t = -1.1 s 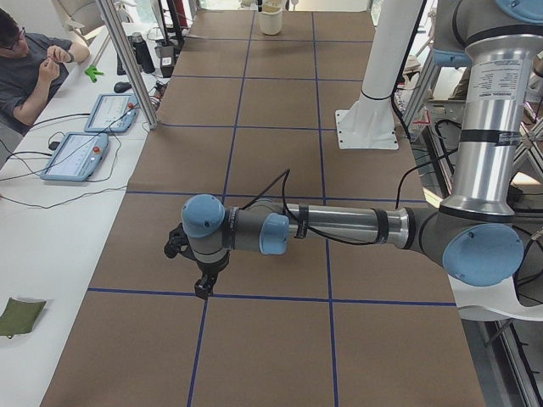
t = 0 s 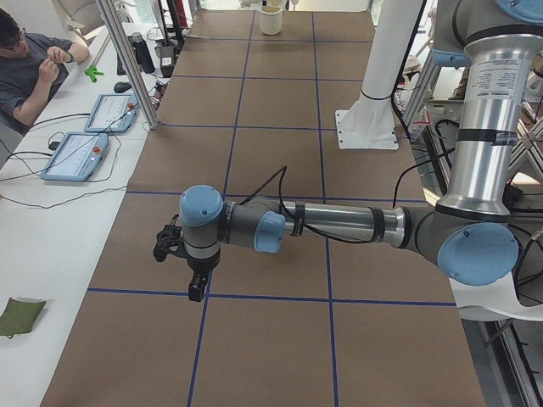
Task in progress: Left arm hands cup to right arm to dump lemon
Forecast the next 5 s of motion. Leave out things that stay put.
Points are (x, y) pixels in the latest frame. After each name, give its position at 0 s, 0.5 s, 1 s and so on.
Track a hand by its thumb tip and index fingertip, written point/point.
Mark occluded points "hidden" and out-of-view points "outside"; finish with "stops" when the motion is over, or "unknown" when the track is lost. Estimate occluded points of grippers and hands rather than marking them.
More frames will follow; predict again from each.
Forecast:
human hand on the left: (54, 64)/(52, 58) (54, 63)/(53, 58) (55, 63)/(55, 60) (55, 64)/(56, 61) (56, 64)/(58, 63) (57, 65)/(61, 62) (58, 65)/(64, 61) (58, 65)/(63, 62) (57, 65)/(60, 62) stops

